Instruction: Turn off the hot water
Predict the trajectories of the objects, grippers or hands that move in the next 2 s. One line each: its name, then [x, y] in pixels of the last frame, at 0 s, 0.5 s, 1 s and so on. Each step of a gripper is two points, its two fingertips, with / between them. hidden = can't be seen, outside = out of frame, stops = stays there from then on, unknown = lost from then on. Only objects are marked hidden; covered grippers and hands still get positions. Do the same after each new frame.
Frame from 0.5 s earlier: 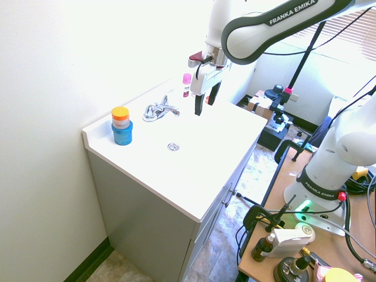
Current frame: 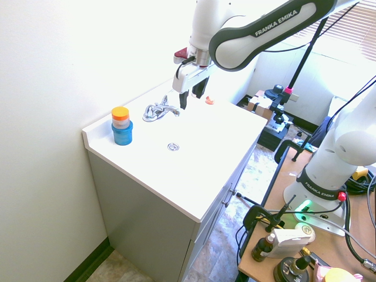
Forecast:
robot gripper: [183, 109]/[198, 98] [167, 105]/[184, 93] [159, 107]/[175, 95] [151, 111]/[167, 100] [147, 112]/[164, 104]

